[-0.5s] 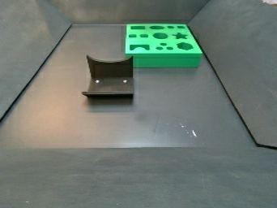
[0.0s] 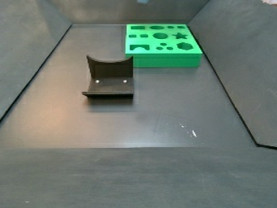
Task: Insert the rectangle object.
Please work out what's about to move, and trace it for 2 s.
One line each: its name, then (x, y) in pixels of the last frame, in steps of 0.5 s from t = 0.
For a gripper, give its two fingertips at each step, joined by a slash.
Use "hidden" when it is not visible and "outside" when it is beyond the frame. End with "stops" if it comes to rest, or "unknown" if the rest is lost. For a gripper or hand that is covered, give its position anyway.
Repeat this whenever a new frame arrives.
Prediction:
blue rectangular block: (143, 0) (144, 5) (143, 8) (143, 10) (142, 11)
robot gripper: outside (151, 5)/(141, 3) (149, 7)/(141, 5) (147, 9)/(141, 7) (145, 12)/(141, 9)

